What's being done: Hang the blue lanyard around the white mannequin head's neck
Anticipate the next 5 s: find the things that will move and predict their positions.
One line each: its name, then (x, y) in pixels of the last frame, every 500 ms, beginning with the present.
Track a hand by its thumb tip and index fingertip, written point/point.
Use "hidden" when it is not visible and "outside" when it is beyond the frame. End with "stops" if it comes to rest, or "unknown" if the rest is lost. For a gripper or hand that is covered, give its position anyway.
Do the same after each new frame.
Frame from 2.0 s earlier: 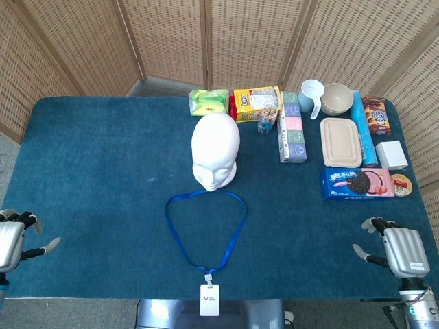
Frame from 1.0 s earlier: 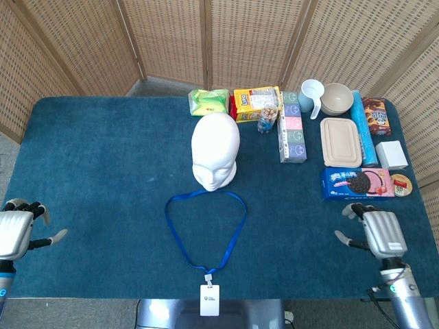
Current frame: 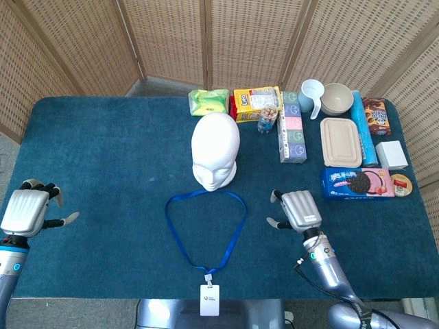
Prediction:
left robot hand: (78, 213)/(60, 205) (82, 212)/(64, 204) (84, 212)/(68, 204) (83, 212)/(66, 204) (85, 213)/(68, 205) (85, 212)/(69, 204) (87, 211)/(71, 203) (86, 211)/(70, 203) (86, 211)/(70, 203) (87, 209)/(70, 201) (89, 207)/(73, 200)
right robot hand: (268, 219)/(272, 202) (252, 219)/(257, 204) (244, 219)/(250, 205) (239, 217)/(246, 204) (241, 212)/(248, 201) (243, 212)/(250, 201) (242, 213)/(248, 202) (242, 211)/(248, 202) (244, 208)/(248, 204) stops

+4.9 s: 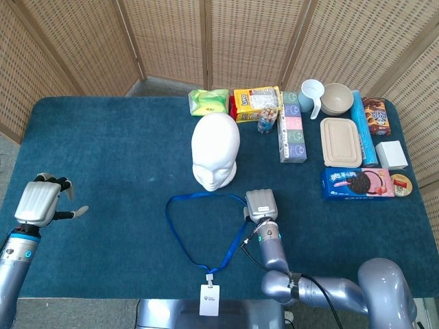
left robot hand: (88, 207)/(71, 199) (95, 209)/(79, 201) (116, 209)/(101, 200) (141, 210)/(128, 200) (160, 209)/(147, 202) (169, 207)/(157, 201) (174, 206)/(162, 200) (175, 203)/(164, 200) (175, 200)/(165, 199) (173, 198)/(164, 199) (170, 196)/(163, 198)

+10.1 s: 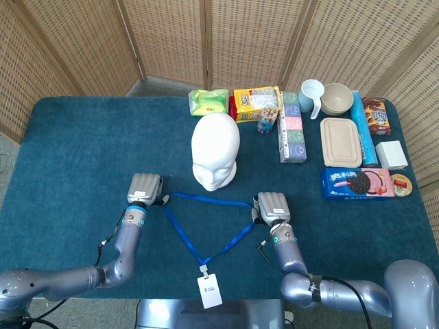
blue lanyard with white badge: (209, 247) (208, 245) (208, 243) (206, 241) (205, 239) (202, 229) (201, 212) (202, 195) (206, 168) (213, 156) (217, 146)
left robot hand: (168, 195)/(159, 195) (167, 193)/(160, 195) (166, 192)/(160, 194) (164, 191)/(158, 193) (160, 189)/(155, 190) (151, 186)/(144, 188) (146, 178)/(139, 178) (160, 158)/(151, 160) (168, 136)/(159, 138) (175, 125)/(166, 127) (170, 119)/(163, 122)
right robot hand: (253, 209)/(255, 206) (254, 208)/(256, 206) (254, 208)/(256, 205) (254, 208)/(256, 205) (253, 208)/(255, 205) (257, 209)/(259, 206) (256, 207)/(257, 203) (247, 185)/(248, 180) (248, 153)/(249, 148) (254, 122)/(255, 117) (265, 110)/(267, 104)

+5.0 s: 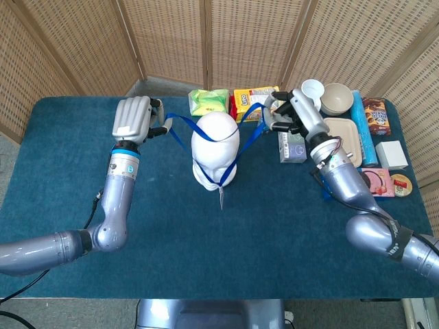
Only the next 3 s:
blue lanyard with white badge: (217, 146) (219, 141) (221, 140) (217, 164) (214, 185) stops
left robot hand: (170, 119)/(163, 122) (166, 117)/(159, 122) (167, 120)/(160, 125) (174, 131)/(163, 113) (174, 140)/(162, 103) (146, 156)/(131, 117) (96, 195)/(79, 160)
right robot hand: (265, 110)/(267, 104) (275, 103)/(277, 98) (280, 103)/(282, 98) (275, 113)/(273, 105) (275, 118)/(273, 104) (294, 124)/(294, 110) (323, 164)/(323, 150)

